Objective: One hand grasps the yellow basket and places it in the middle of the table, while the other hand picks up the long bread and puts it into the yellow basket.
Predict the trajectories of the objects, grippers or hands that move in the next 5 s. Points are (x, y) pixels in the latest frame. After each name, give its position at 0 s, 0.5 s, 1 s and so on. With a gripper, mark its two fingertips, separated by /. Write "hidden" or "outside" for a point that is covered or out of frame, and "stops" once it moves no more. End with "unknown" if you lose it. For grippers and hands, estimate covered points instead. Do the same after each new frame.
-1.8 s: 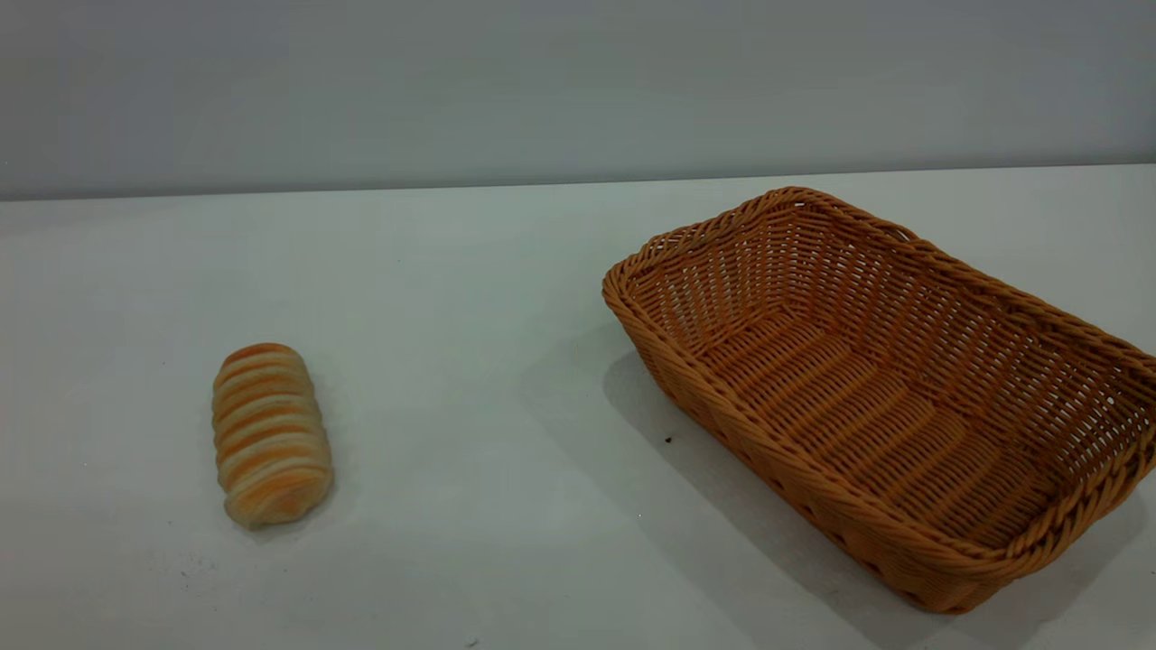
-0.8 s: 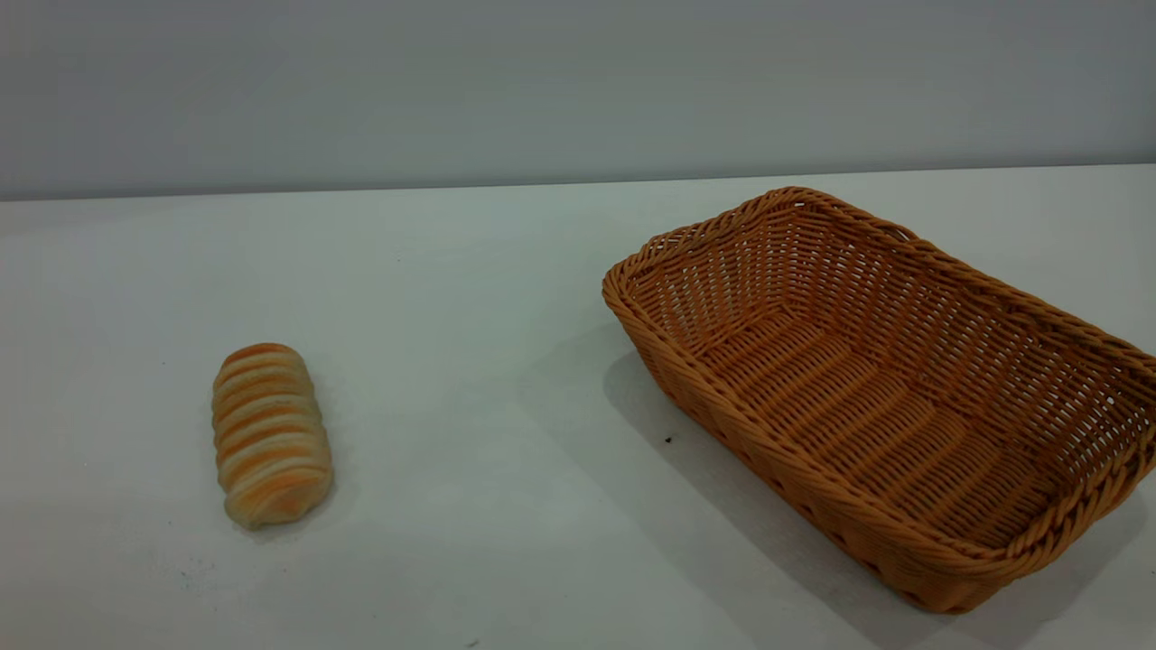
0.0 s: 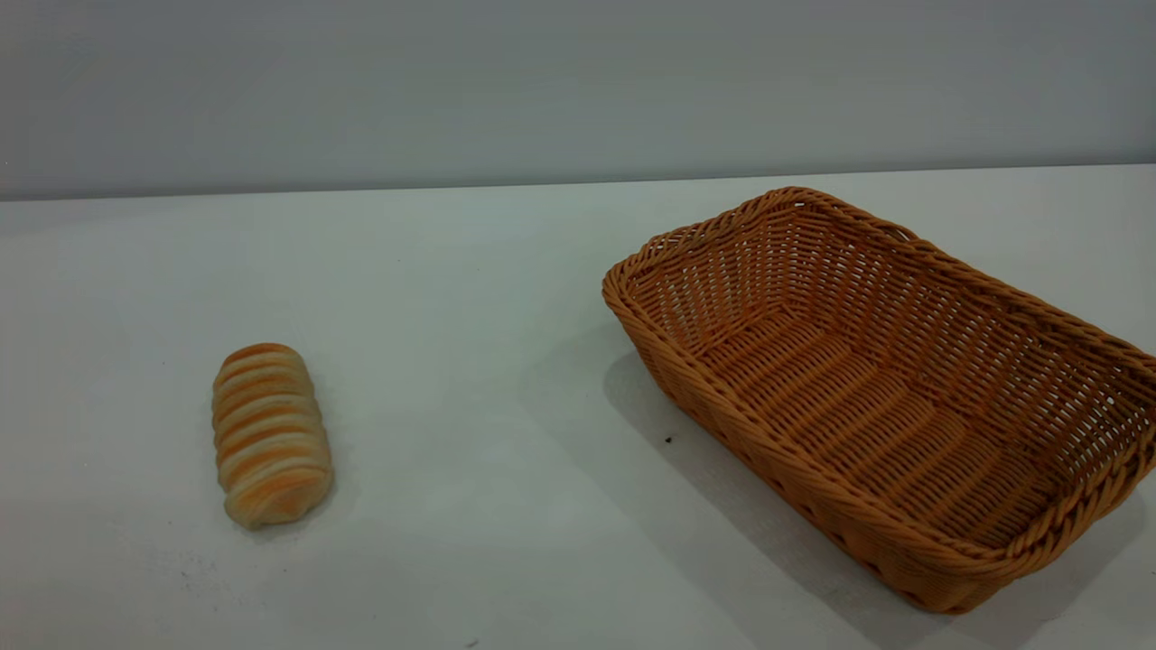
yellow-brown wicker basket: (885, 397) (885, 397) (885, 397) (885, 397) (885, 397) (885, 397) (842, 423) (720, 410) (599, 400) (597, 436) (598, 441)
robot's left gripper: outside outside outside outside outside outside outside outside outside outside outside/(48, 284)
robot's right gripper: outside outside outside (1137, 347)/outside (1083, 436)/outside (1037, 474)/(1133, 506) (1051, 503)/(1068, 508) (978, 420)/(985, 422) (819, 394)/(827, 396) (771, 380)/(859, 389) (804, 182)/(890, 180)

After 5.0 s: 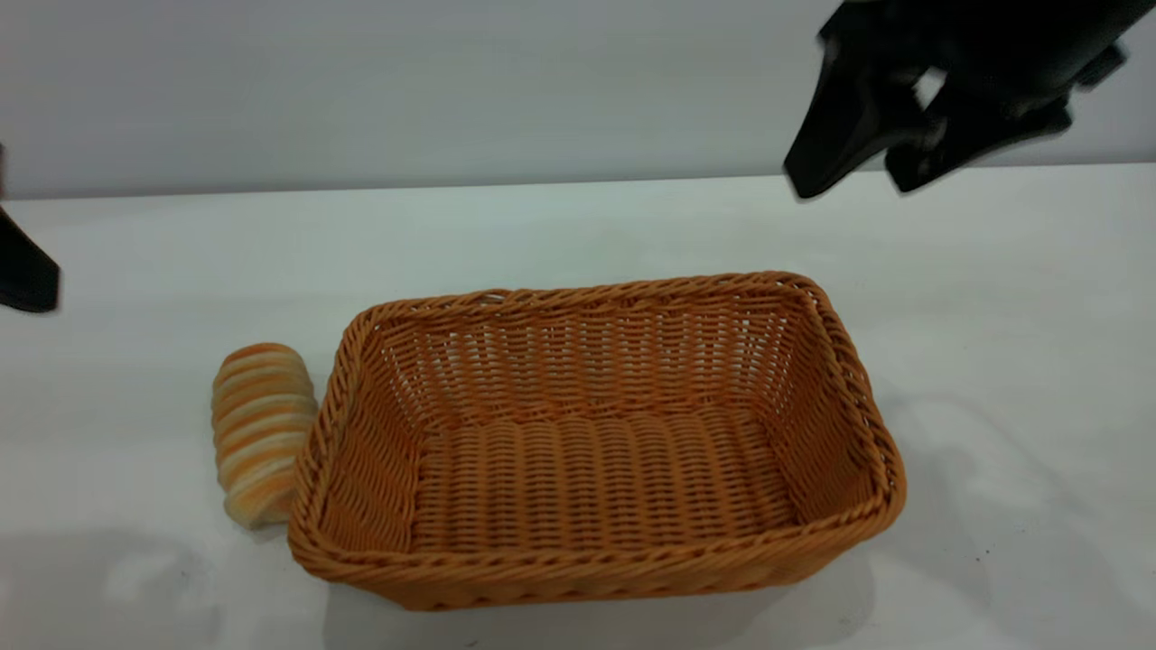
long ridged bread: (271, 435) (271, 435) (271, 435) (271, 399) (272, 316) (272, 234) (374, 207) (521, 342) (553, 424) stops
robot's left gripper: outside/(59, 296) (87, 333)/(175, 311) (208, 361)/(282, 334) (266, 425)/(335, 404) (293, 418)/(297, 417) (262, 280)/(264, 279) (376, 147)/(378, 146) (518, 288)/(537, 287) (493, 245)/(570, 250) outside outside
robot's right gripper: (810, 173)/(893, 171) (915, 121)/(982, 118) outside outside outside outside outside outside outside outside outside

